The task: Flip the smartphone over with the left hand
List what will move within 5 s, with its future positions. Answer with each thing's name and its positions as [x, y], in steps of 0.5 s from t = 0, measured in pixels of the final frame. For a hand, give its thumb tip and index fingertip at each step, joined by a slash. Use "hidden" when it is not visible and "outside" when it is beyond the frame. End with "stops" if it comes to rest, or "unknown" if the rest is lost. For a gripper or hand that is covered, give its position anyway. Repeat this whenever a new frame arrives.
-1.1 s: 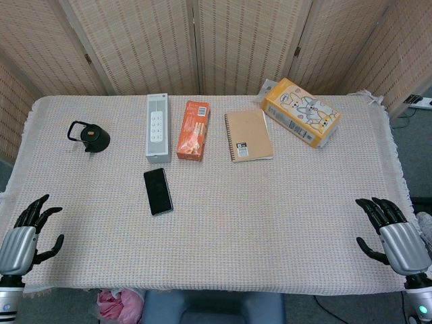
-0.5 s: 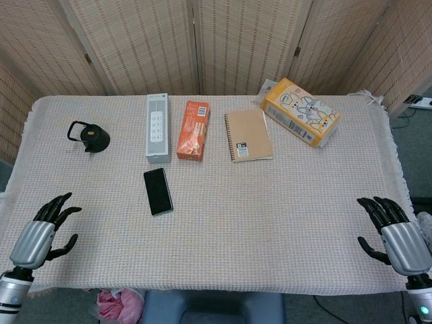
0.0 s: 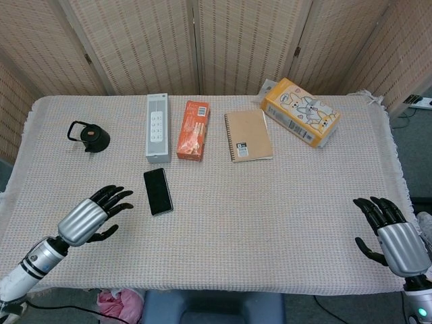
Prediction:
teal smartphone: [158, 192] [158, 192] [158, 192] [158, 192] [156, 193] [153, 197] [153, 205] stops
left robot hand: [117, 225]/[133, 207] [147, 223]/[167, 206] [164, 212]/[180, 196] [172, 199]/[181, 187] [165, 191]/[171, 181] [155, 188]/[158, 179] [144, 198]/[149, 190] [151, 214]/[159, 195] [153, 217]/[168, 197] [155, 218]/[170, 197] [157, 218]/[171, 197]
right robot hand: [356, 238]/[354, 200] [358, 239]/[355, 201] [360, 239]/[357, 201] [362, 239]/[360, 201] [363, 239]/[361, 201] [361, 239]/[359, 201] [361, 240]/[359, 202] [360, 240]/[358, 202] [362, 241]/[360, 202] [364, 241]/[363, 203] [367, 242]/[365, 204]

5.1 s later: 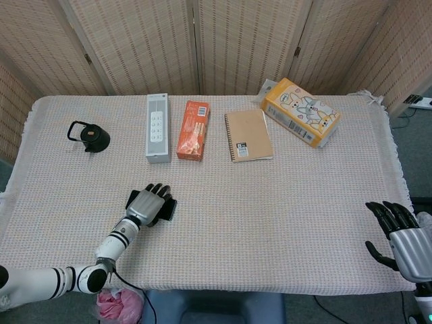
teal smartphone: [151, 205] [151, 204] [155, 204] [173, 208] [176, 206] [167, 198] [157, 191] [150, 189] stops
left robot hand: [157, 218]/[171, 197] [158, 218]/[171, 197] [161, 217]/[173, 195] [178, 222]/[192, 198] [180, 218]/[192, 195] [166, 208]/[175, 185] [153, 199]/[154, 174] [140, 196]/[139, 168] [130, 192]/[132, 161] [112, 194]/[113, 162] [91, 199]/[90, 167]

